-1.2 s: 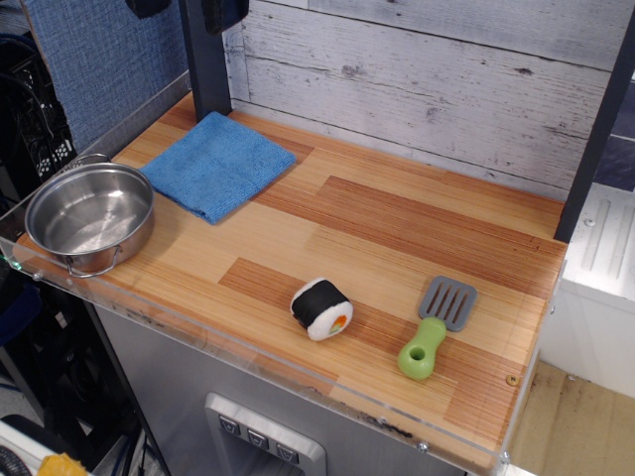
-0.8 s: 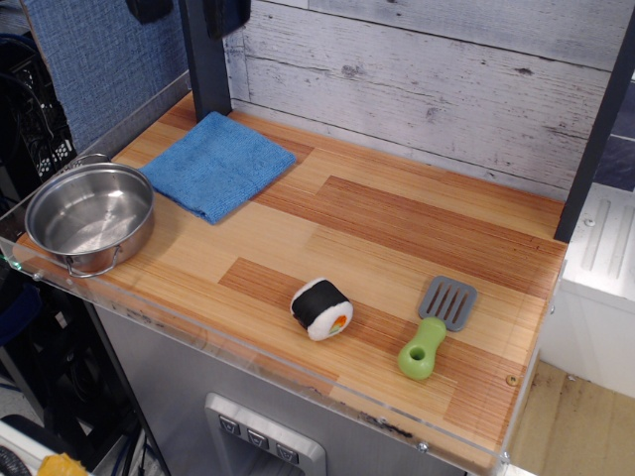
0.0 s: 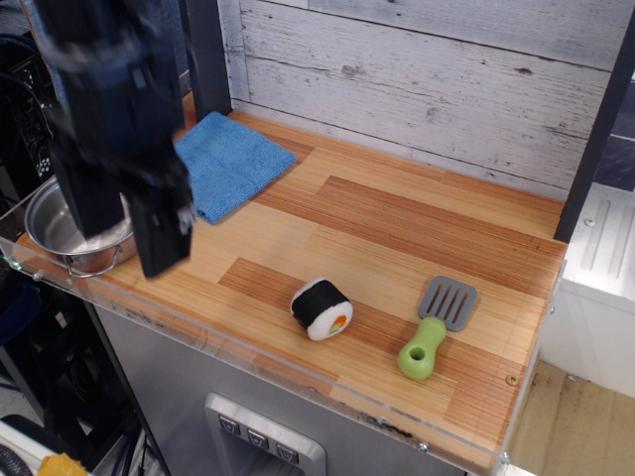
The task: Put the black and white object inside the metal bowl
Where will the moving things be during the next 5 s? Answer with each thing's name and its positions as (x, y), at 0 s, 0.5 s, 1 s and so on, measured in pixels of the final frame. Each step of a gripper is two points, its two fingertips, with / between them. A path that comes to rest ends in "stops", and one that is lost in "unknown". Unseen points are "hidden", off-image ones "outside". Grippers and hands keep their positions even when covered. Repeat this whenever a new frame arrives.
black and white sushi roll: (321, 309) (321, 309) (321, 309) (321, 307) (319, 299) (319, 298) (319, 297) (175, 159) (63, 95) (46, 119) (56, 125)
black robot gripper: (99, 231)/(165, 269) (204, 250)/(265, 291) (250, 274)/(310, 322) (249, 299)/(307, 344) (261, 300)/(317, 337) (273, 304)/(321, 333) (286, 307)/(326, 329) (152, 179)/(194, 190) (45, 119)/(84, 125) (26, 142)/(63, 150) (34, 147)/(72, 156)

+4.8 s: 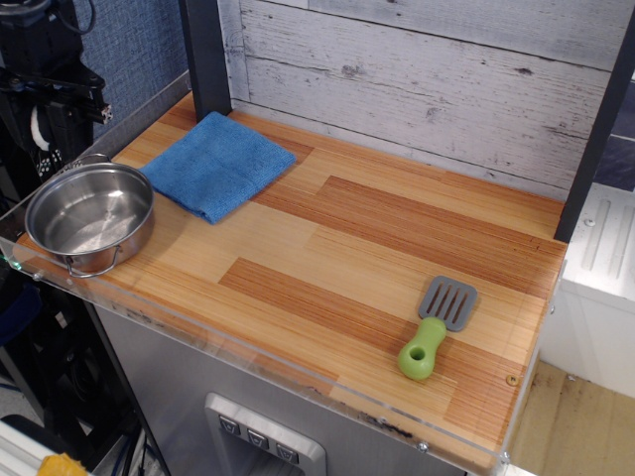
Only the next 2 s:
black and white sushi roll: (57, 126) (60, 138) (83, 209) (106, 210) (90, 213)
black robot gripper: (35, 148)/(72, 157) (29, 146)/(72, 155) (7, 145)/(77, 156) (55, 119)/(127, 132) (137, 75)/(211, 92)

